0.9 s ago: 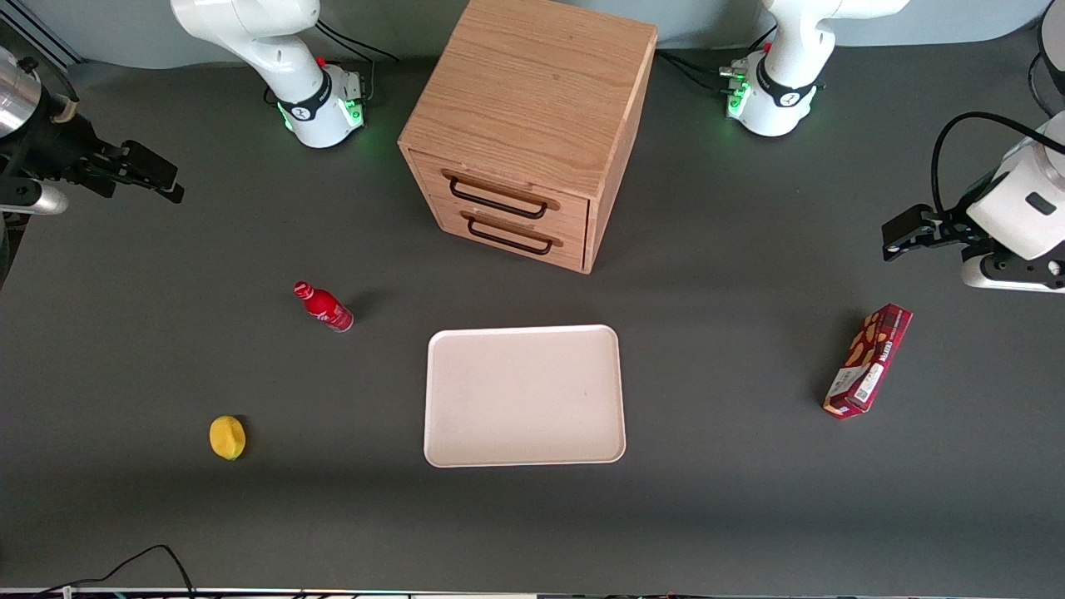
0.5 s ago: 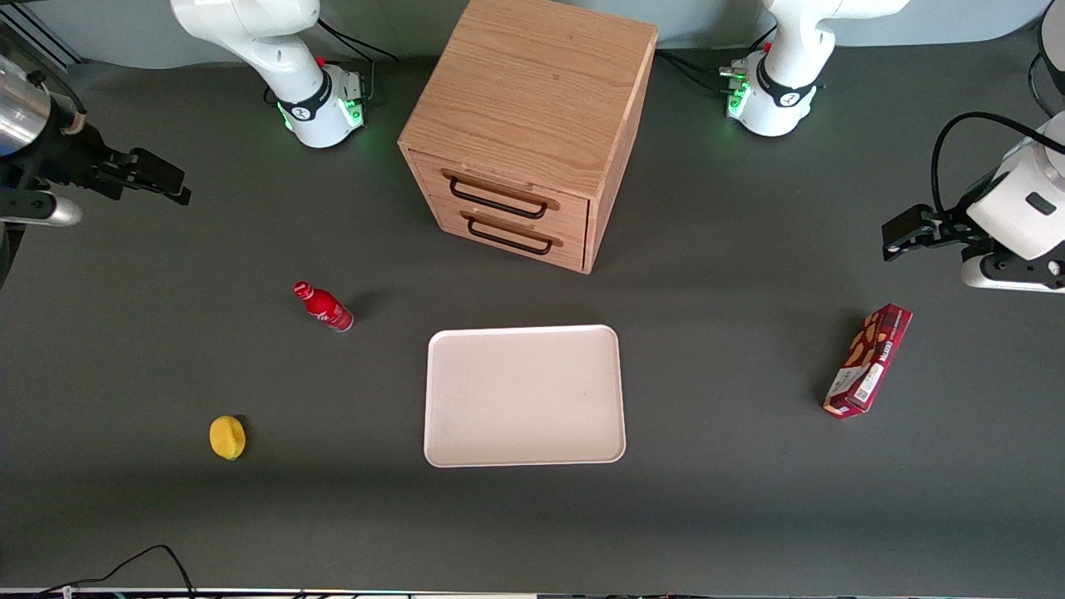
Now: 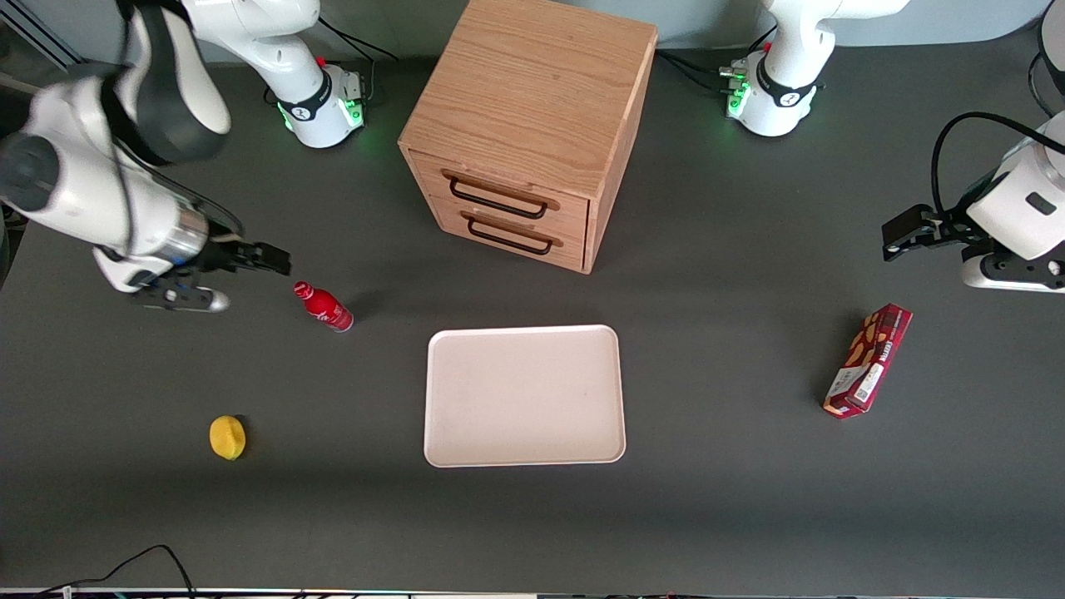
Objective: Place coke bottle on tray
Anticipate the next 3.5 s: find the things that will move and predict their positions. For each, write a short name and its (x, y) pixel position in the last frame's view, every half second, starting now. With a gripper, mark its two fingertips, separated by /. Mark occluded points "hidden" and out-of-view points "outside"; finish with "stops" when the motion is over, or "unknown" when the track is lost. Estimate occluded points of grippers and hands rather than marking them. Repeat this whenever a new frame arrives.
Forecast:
red coke bottle: (326, 308) (326, 308) (329, 309) (313, 303) (323, 311) (368, 356) (414, 401) (448, 434)
left gripper: (288, 273)/(288, 256) (324, 296)/(329, 281) (316, 294)/(319, 281) (298, 285)/(301, 271) (304, 294)/(309, 278) (347, 339)/(353, 325) (391, 384)/(397, 371) (423, 418)/(429, 406)

